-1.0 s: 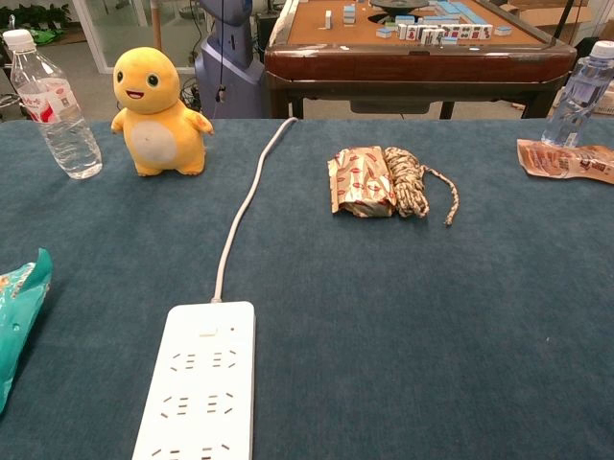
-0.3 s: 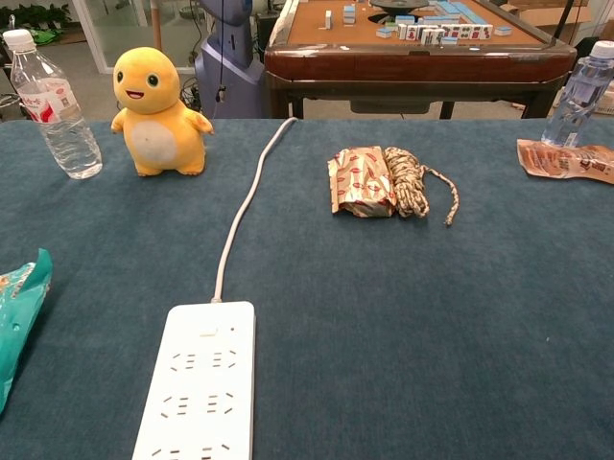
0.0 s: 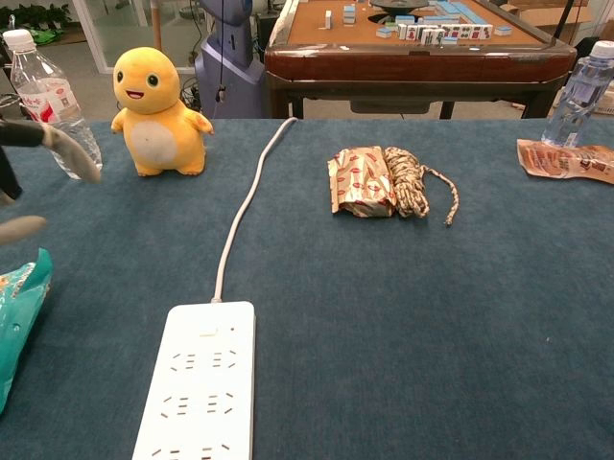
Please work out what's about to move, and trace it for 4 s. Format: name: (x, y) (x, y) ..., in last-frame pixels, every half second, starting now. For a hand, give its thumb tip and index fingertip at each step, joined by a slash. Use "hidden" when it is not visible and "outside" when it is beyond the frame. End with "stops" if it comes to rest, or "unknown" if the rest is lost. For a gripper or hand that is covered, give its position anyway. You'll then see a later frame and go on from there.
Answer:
five-fingered robot hand: (44, 222)/(98, 179) (123, 293)/(186, 255) (148, 335)/(209, 300) (146, 351)/(203, 317) (150, 357)/(208, 324) (154, 361)/(212, 330) (154, 367)/(213, 333) (110, 304)/(168, 263) (58, 226)/(115, 172)

